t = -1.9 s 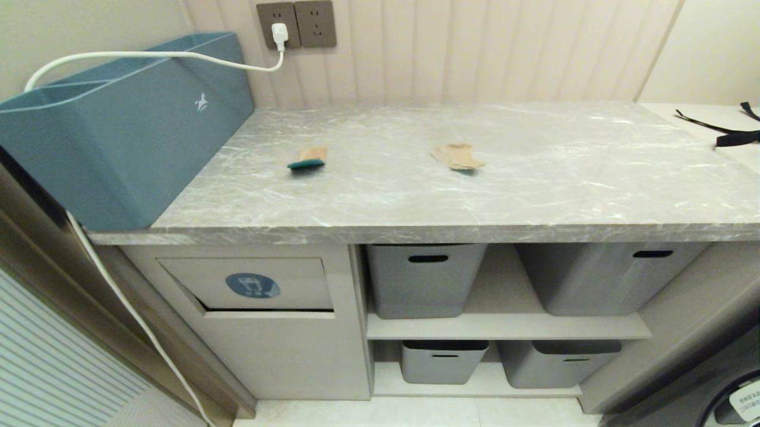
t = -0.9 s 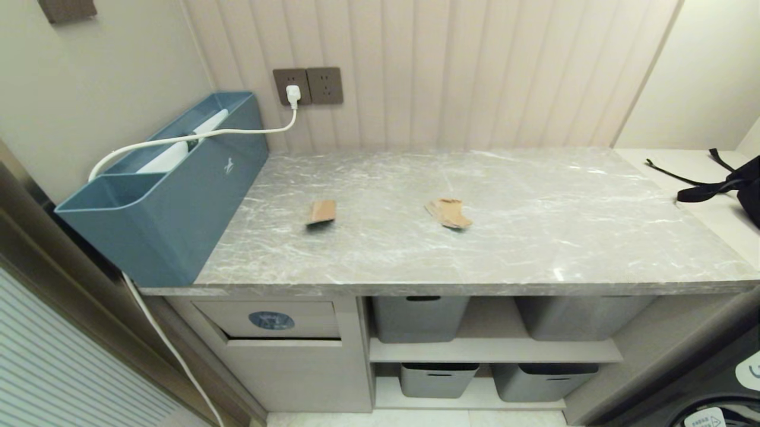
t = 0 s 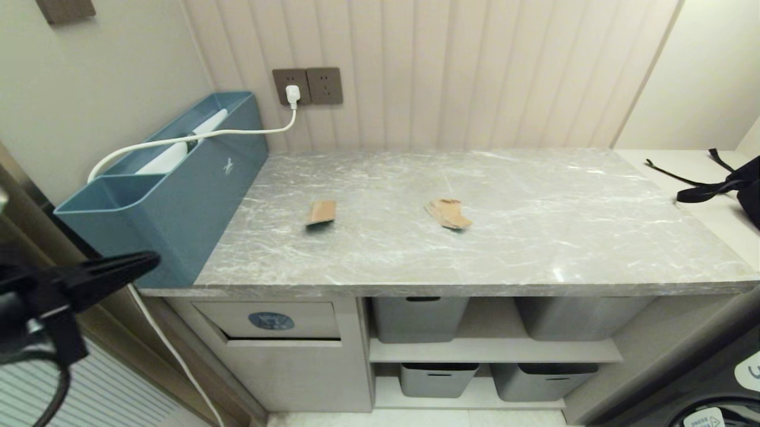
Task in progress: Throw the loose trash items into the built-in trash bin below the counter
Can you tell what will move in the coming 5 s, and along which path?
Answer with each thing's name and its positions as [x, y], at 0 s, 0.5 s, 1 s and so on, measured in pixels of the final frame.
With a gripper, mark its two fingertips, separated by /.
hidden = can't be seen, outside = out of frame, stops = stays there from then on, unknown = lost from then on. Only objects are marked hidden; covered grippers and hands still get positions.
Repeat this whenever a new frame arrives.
teal cardboard scrap: [321, 213] [321, 213] [321, 213] [320, 213] [319, 212] [317, 211] [313, 205] [307, 191] [199, 280] [117, 399] hidden
robot's left gripper: [160, 254]/[162, 255] [260, 224]/[280, 241] [296, 189]/[321, 220] [308, 202]/[333, 237] [306, 196]/[334, 232] [311, 197]/[330, 219] [322, 211]/[323, 212] [315, 190]/[317, 191] [219, 272]/[220, 274] [117, 405]/[119, 406] outside

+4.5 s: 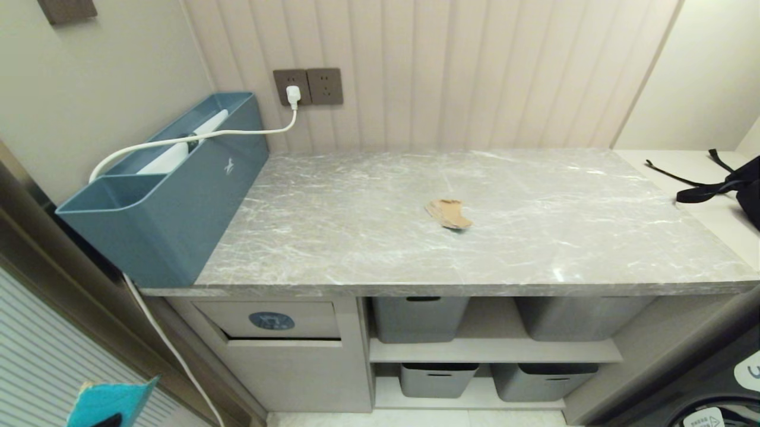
teal cardboard scrap: [112, 407] hidden hidden hidden hidden [94, 390] [95, 340] [135, 285] [183, 271] [214, 256] [228, 242]
torn brown cardboard scrap: [449, 213] [449, 209] [454, 177] [459, 143] [465, 101] [471, 60] [474, 44] stops
trash bin swing flap: [270, 320] [267, 317] [256, 296] [244, 275] [230, 249] [217, 224] [211, 213] [211, 213] [211, 213] [212, 208] [214, 199]
robot's left gripper: [115, 407]/[118, 408] outside outside outside outside [109, 419]/[111, 419] [104, 338]/[107, 338] [144, 283]/[146, 283] [196, 281]/[198, 281] [227, 247]/[228, 248] [239, 241]/[240, 242]

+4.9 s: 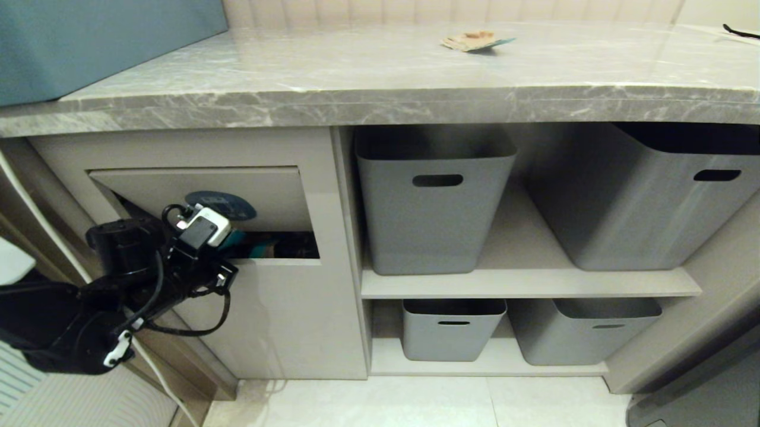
trash bin swing flap: [214, 200] [214, 196] [214, 198] [215, 193] [213, 199] [209, 215] stops
robot's left gripper: [233, 245]/[235, 246] [248, 231]/[249, 232] [236, 217]/[262, 233] [229, 205]/[268, 228] [224, 211]/[268, 237] [191, 249]/[244, 278] [87, 327]/[167, 342] [43, 380]/[128, 365] outside outside outside

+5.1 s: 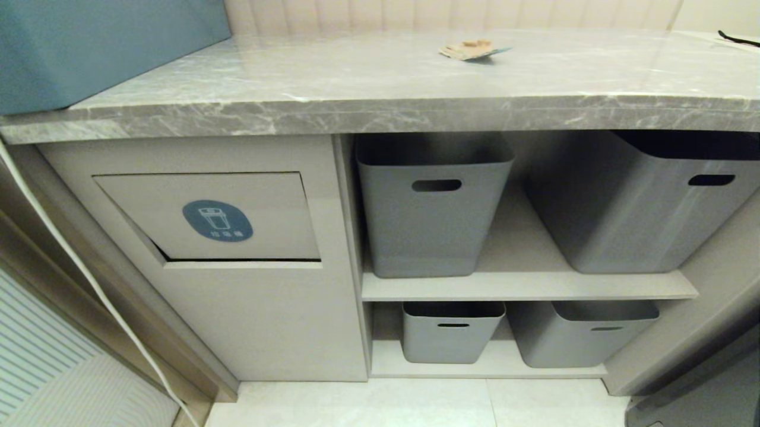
torn brown cardboard scrap: [471, 51] [466, 89] [460, 143] [455, 178] [449, 208] [446, 230] stops
trash bin swing flap: [214, 217] [225, 243] [244, 275] [256, 298] [267, 316] [274, 329] stops
robot's right gripper: outside outside outside outside outside outside outside outside [675, 212]/[677, 212] [499, 205]/[500, 206] [486, 241]/[487, 242]

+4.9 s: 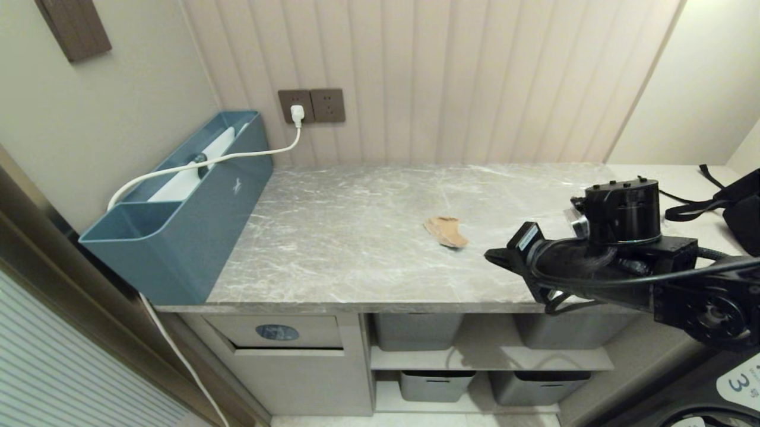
torn brown cardboard scrap: [445, 232] [445, 232] [445, 232] [445, 232] [445, 232] [445, 232] [443, 227] [439, 212] [417, 181] [435, 235] [421, 235]
robot's right gripper: [489, 238]/[490, 239] [474, 230]/[483, 245] [459, 212]/[477, 240] [451, 203]/[472, 236] [446, 202]/[467, 235] [446, 209]/[462, 235] [452, 228]/[453, 229] [453, 204]/[453, 205] [442, 181]/[443, 183] [458, 235]/[460, 236] [455, 239]/[456, 240]

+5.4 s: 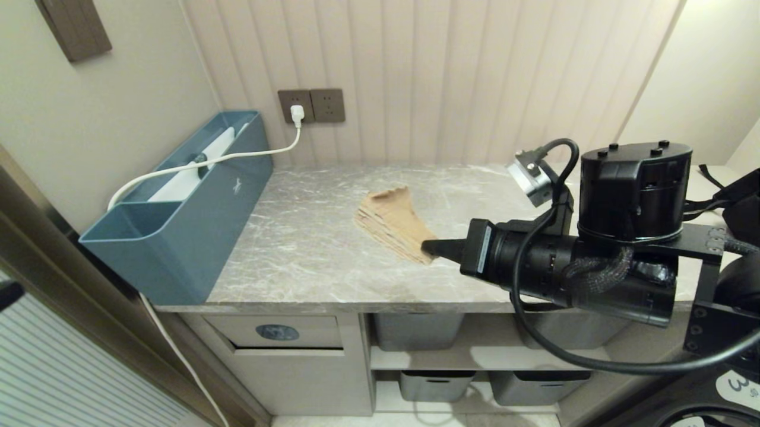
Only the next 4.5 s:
torn brown cardboard scrap: [394, 223] [364, 239] [357, 242] [343, 257] [340, 274] [339, 282] [342, 301] [336, 299] [303, 293] [259, 300]
robot's left gripper: [27, 273]/[30, 274] [216, 302]/[227, 310] [283, 270]/[306, 276] [317, 275]/[345, 284] [325, 264]/[356, 272] [340, 262]/[355, 267] [358, 281]/[359, 282] [345, 279]/[345, 280] [294, 256]/[295, 256] [259, 278]/[260, 278]
robot's right gripper: [424, 226]/[426, 226] [398, 241]/[399, 241] [391, 244]/[393, 245] [380, 258]/[381, 258] [376, 274]/[377, 274] [378, 282]/[379, 282] [381, 291]/[382, 291] [379, 295]/[402, 293] [505, 224]/[535, 241] [677, 258]/[686, 261]

